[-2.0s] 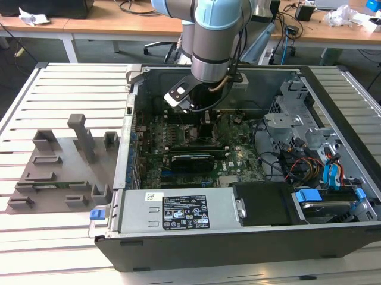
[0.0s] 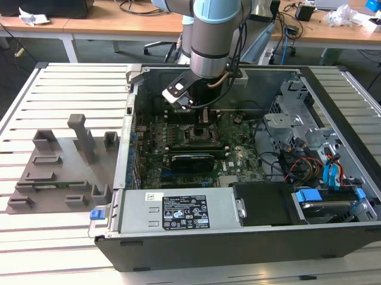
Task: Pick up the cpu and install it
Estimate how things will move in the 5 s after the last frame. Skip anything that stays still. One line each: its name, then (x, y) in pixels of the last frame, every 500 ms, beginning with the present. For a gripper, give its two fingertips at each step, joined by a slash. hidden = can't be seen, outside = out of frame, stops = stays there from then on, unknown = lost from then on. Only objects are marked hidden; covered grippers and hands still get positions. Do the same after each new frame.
gripper: (198, 134)/(198, 134) (198, 135)/(198, 135) (200, 135)/(200, 134) (201, 127)/(201, 127) (202, 120)/(202, 120) (203, 112)/(203, 111) (203, 110)/(203, 110) (203, 110)/(203, 110) (209, 110)/(209, 110) (224, 110)/(224, 110) (236, 112)/(236, 112)

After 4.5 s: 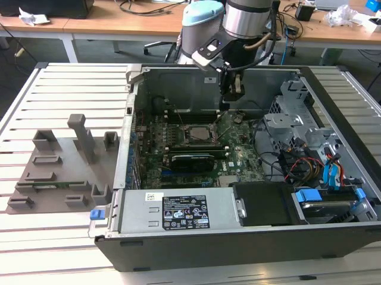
metal CPU socket lever: (220, 118) (219, 117) (218, 117) (218, 117) (215, 116) (210, 117) (206, 118) (204, 119) (202, 121) (201, 123) (200, 124)
gripper: (224, 110)/(224, 110) (236, 112)/(236, 112) (238, 114)/(237, 114) (236, 119)/(236, 119) (228, 121)/(228, 121) (221, 121)/(221, 121) (217, 121)/(217, 121) (212, 123)/(212, 123) (204, 126)/(204, 126) (198, 129)/(198, 129) (192, 132)/(192, 131)

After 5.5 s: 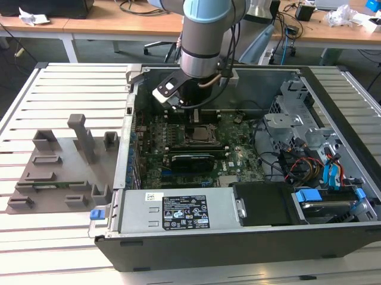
gripper: (189, 133)/(189, 133) (188, 134)/(188, 134) (190, 134)/(190, 134) (197, 133)/(197, 133) (199, 130)/(199, 130) (200, 126)/(200, 126) (201, 119)/(201, 119) (201, 115)/(201, 115) stops

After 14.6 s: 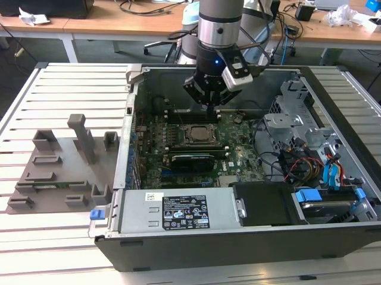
gripper: (209, 117)/(209, 117) (209, 116)/(209, 116) (209, 115)/(209, 115) (210, 115)/(209, 115) (208, 115)/(207, 115) (204, 115)/(203, 115) (200, 116)/(199, 116) (197, 116)/(196, 116) (194, 116)/(194, 116) (191, 116)/(191, 116) (188, 116)/(188, 116)

